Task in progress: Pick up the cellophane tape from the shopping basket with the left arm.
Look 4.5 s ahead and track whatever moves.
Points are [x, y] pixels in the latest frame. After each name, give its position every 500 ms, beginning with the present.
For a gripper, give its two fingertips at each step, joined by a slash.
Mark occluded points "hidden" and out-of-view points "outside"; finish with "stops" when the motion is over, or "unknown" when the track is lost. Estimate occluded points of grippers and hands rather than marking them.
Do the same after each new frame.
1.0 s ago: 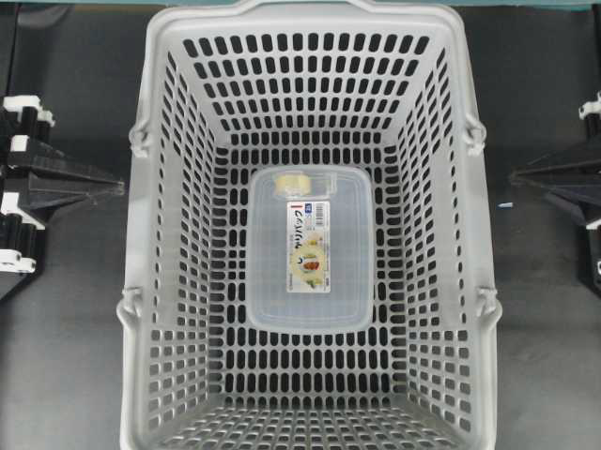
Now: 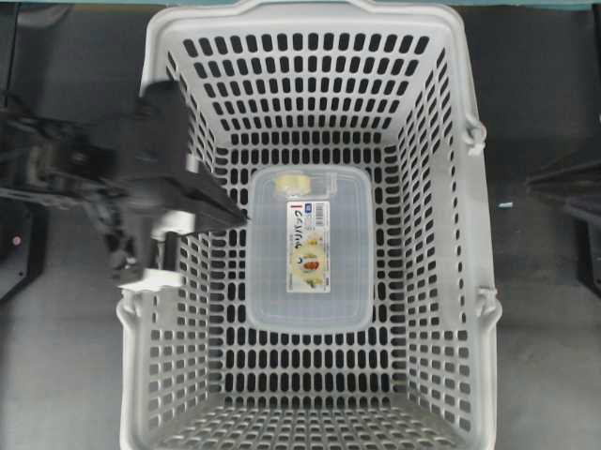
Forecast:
yellowish cellophane tape roll: [308, 262] [308, 262] [308, 262] [308, 262] [309, 262] [311, 260] [315, 237] [316, 232] [311, 233] [310, 233]
robot's left gripper: [245, 217]/[245, 224] [292, 200]/[289, 273] [313, 221]/[310, 289] [311, 231]/[308, 296] [310, 236]/[306, 296] [313, 245]/[309, 286] [312, 210]/[309, 259] [316, 206]/[313, 256] [311, 206]/[307, 256] [310, 206]/[307, 256]
robot's right gripper: [551, 207]/[547, 176] [554, 234]/[542, 153] [554, 235]/[542, 153] [552, 236]/[540, 156] [550, 238]/[539, 158] [558, 236]/[546, 156] [564, 235]/[552, 154] stops

